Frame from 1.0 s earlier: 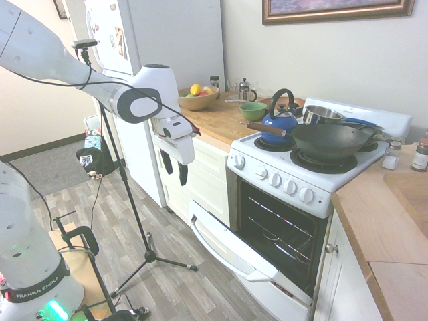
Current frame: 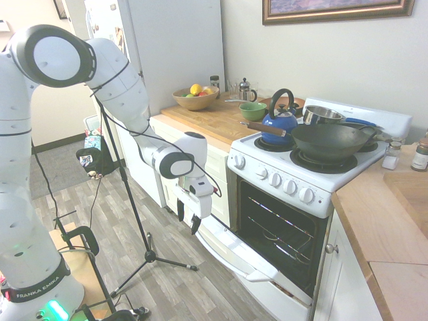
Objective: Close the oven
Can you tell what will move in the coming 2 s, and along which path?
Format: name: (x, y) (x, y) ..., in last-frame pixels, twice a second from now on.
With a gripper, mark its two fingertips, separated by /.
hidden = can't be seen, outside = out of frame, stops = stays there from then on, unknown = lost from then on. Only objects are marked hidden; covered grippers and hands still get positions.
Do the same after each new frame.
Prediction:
white oven door: (247, 256) (247, 256) (247, 256) (257, 252) (266, 245)
gripper: (194, 232)/(183, 220) (197, 241)/(185, 229) (211, 240)/(198, 229) (213, 216)/(201, 207) (226, 200)/(213, 192)

